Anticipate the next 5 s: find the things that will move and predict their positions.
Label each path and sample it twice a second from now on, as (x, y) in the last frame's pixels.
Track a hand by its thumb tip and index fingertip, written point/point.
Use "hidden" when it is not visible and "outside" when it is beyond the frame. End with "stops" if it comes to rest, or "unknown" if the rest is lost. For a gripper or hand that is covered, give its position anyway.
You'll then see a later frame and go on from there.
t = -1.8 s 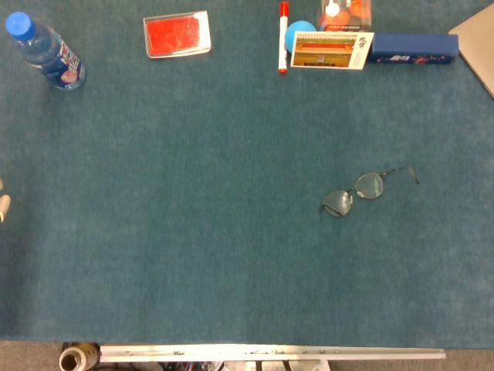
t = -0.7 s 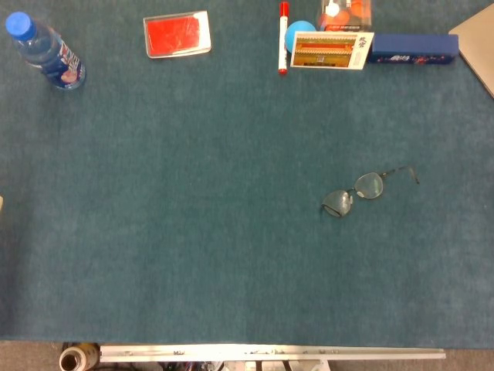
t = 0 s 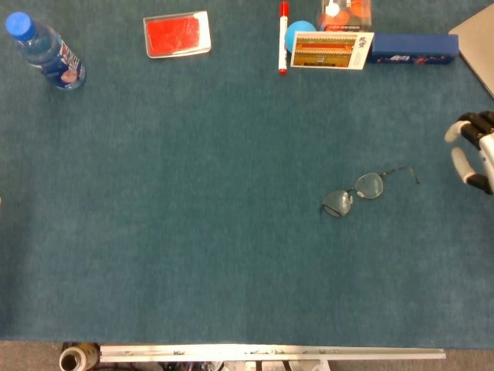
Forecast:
right robot hand: (456, 151)/(448, 139) (438, 156)/(430, 145) (421, 160)/(412, 149) (405, 166)/(398, 152) (391, 171)/(386, 155) (380, 176)/(374, 158) (373, 181)/(367, 163) (369, 184)/(364, 167) (366, 187)/(361, 171) stops

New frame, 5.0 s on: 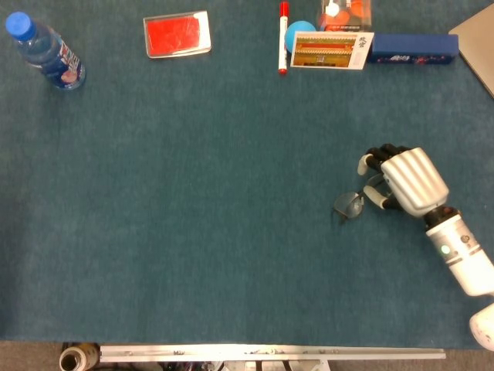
right robot hand: (367, 189)/(361, 172) (361, 184)/(354, 167) (348, 181)/(341, 166) (329, 204)/(320, 191) (322, 213)/(311, 201) (333, 206)/(323, 195) (349, 196)/(340, 185) (365, 187)/(357, 175) (374, 182)/(366, 172) (384, 180)/(376, 169) (389, 182)/(381, 170)

